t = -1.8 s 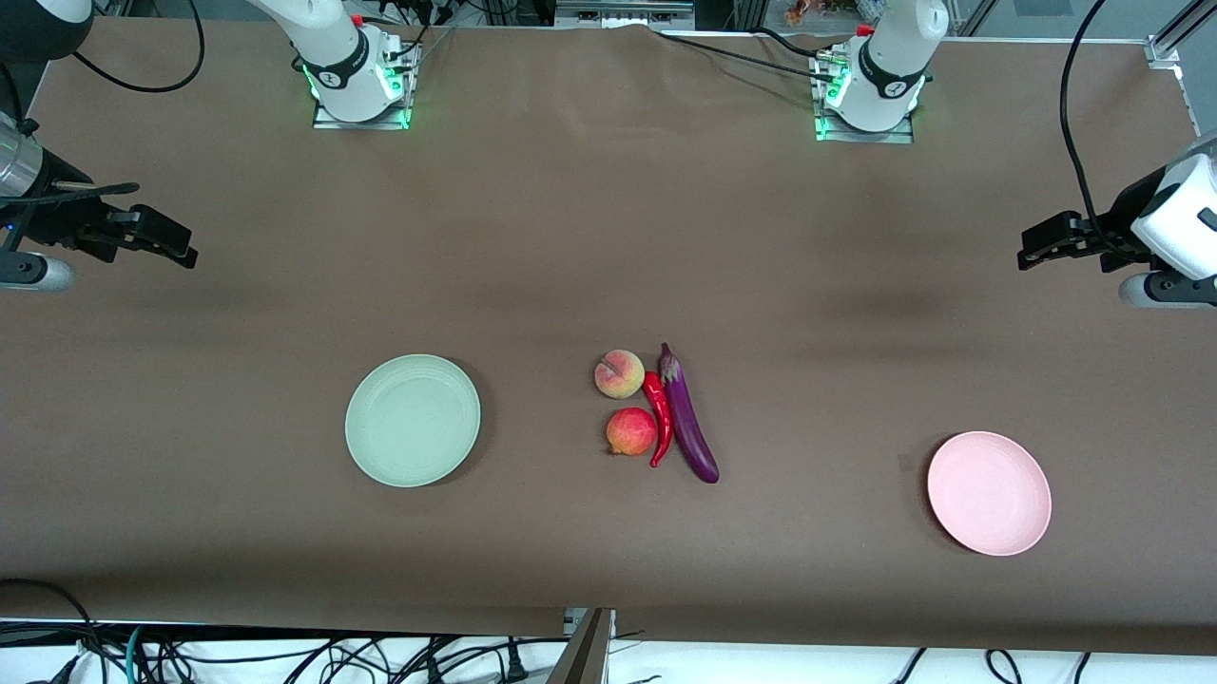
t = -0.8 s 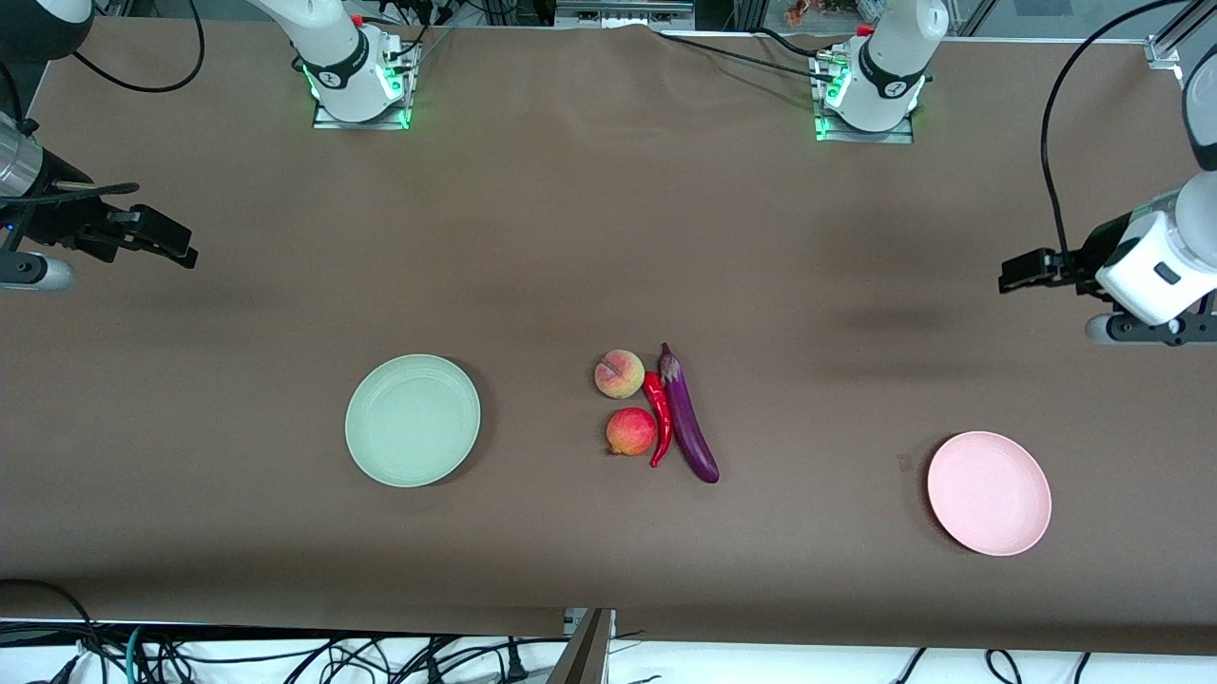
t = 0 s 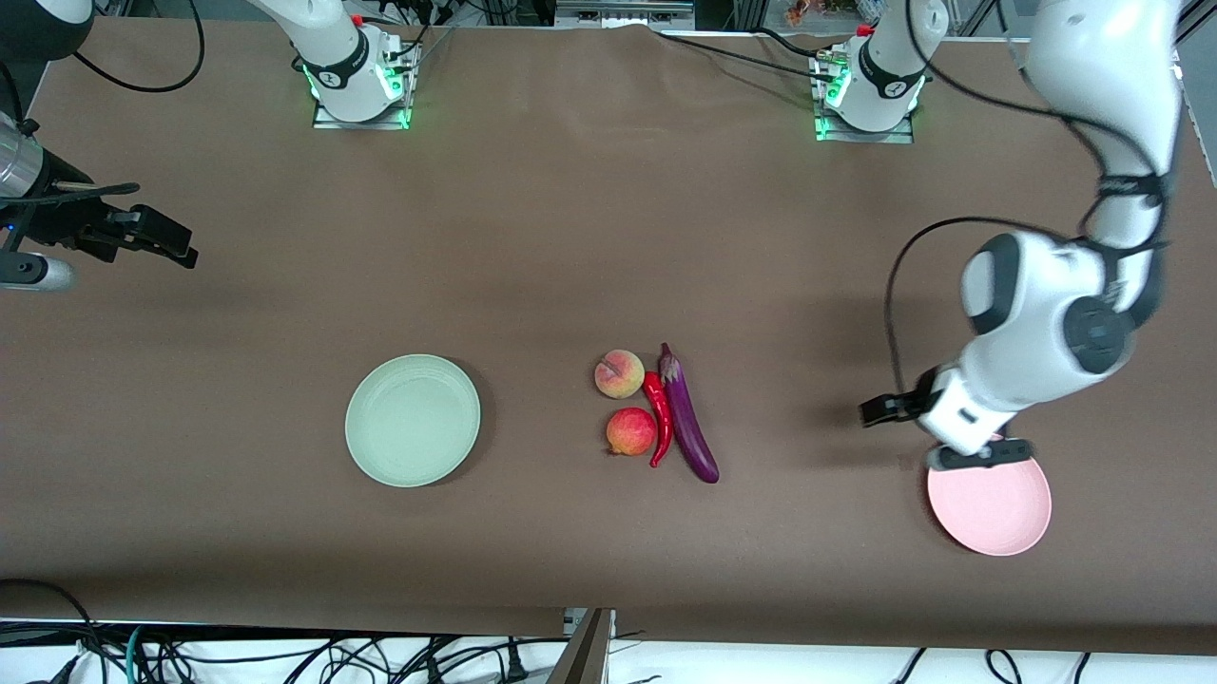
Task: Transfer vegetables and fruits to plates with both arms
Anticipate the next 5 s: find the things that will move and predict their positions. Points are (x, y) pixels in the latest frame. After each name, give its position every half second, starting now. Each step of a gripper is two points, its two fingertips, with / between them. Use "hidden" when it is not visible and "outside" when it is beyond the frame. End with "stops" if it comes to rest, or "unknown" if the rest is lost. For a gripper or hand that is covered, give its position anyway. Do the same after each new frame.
purple eggplant: (687, 416) (687, 416) (687, 416) (688, 417) (689, 419) (703, 423) (811, 445) (941, 450) (977, 455) (972, 461) (968, 462)
robot's left gripper: (863, 422)/(917, 416) (752, 444)/(801, 431) (696, 442)/(744, 427) (670, 429)/(717, 418) (679, 428)/(701, 423) (683, 436)/(701, 431) (801, 460)/(821, 460) (932, 457)/(953, 462) (969, 467)/(991, 470) (961, 467)/(995, 471) (930, 467)/(983, 469)
robot's right gripper: (118, 256)/(191, 262) (118, 256)/(191, 262) (117, 257)/(190, 263) (200, 330)/(269, 330) (329, 395)/(390, 388) (464, 416)/(520, 416) (586, 421)/(636, 421) (600, 439)/(649, 438) (600, 445)/(648, 444) (610, 459)/(633, 458) (603, 465)/(604, 465)

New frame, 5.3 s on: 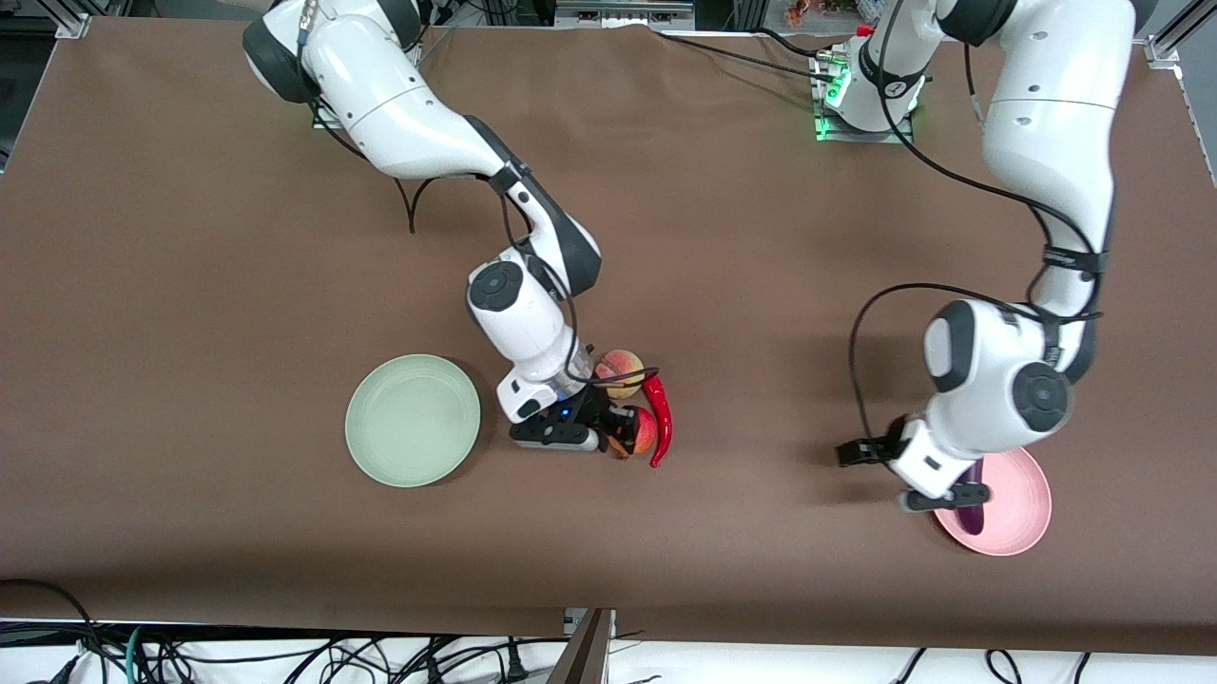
red chili pepper: (660, 416) (660, 416) (660, 416) (660, 416) (660, 416) (665, 416) (666, 416) (746, 437) (868, 468) (972, 471) (1020, 488)
red pomegranate: (633, 431) (632, 433) (630, 435) (629, 435) (603, 443) (499, 458) (441, 442) (438, 430) (454, 423) (445, 443) (415, 443)
robot's left gripper: (842, 462)/(892, 457) (772, 448)/(820, 440) (728, 441)/(775, 431) (719, 437)/(765, 427) (683, 422)/(728, 410) (653, 407)/(698, 394) (651, 404)/(687, 393) (693, 425)/(707, 421) (858, 454)/(874, 455) (963, 459)/(981, 462) (1012, 474)/(1030, 476)
robot's right gripper: (606, 450)/(629, 452) (605, 435)/(652, 438) (606, 435)/(650, 437) (610, 437)/(650, 438) (588, 443)/(630, 445) (482, 461)/(528, 458) (379, 443)/(427, 434) (508, 387)/(557, 395) (592, 351)/(637, 364) (607, 360)/(648, 371) (586, 381)/(620, 389)

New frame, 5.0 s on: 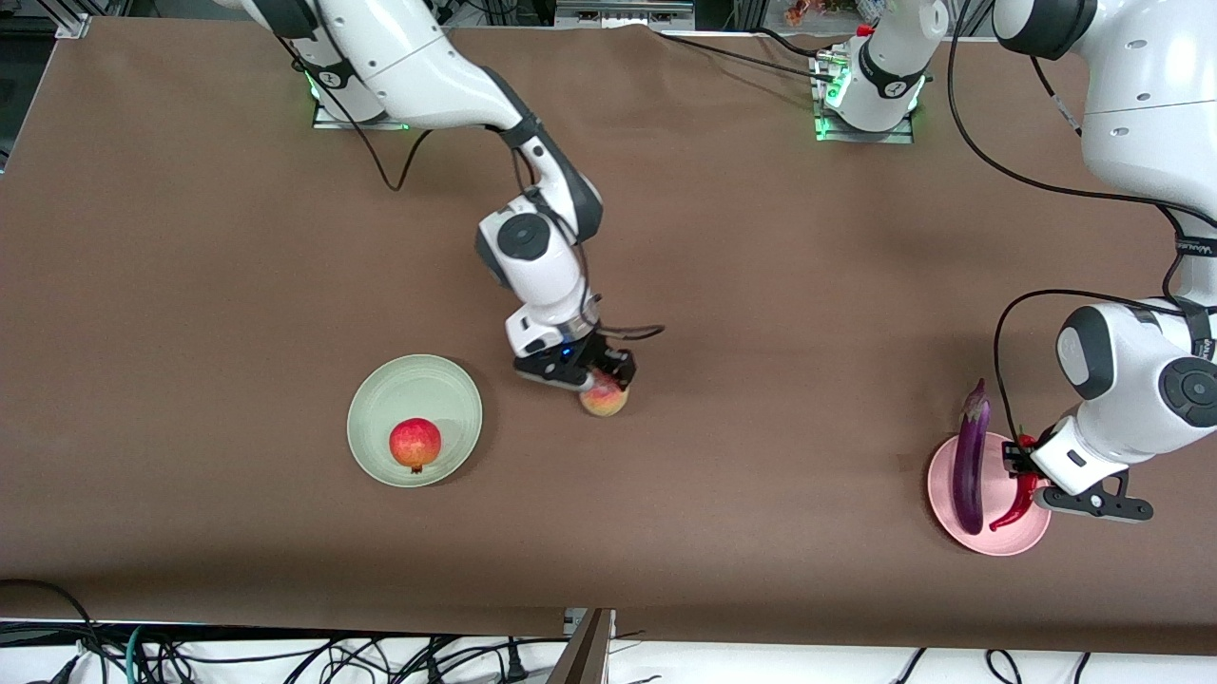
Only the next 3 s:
red chili pepper: (1021, 488) (1001, 507) (1009, 514) stops
red pomegranate: (415, 443) (383, 454) stops
yellow-pink peach: (603, 391) (479, 419) (454, 416) stops
robot's left gripper: (1012, 474)/(1030, 477) (1011, 492)/(1041, 496) (997, 466)/(1060, 469) (990, 373)/(1061, 372) (1031, 285)/(1110, 284) stops
robot's right gripper: (584, 382)/(619, 390) (460, 406)/(500, 409) (415, 405)/(466, 408) (354, 390)/(411, 391) (214, 290)/(280, 291) (164, 215)/(235, 213) (173, 218)/(246, 215)

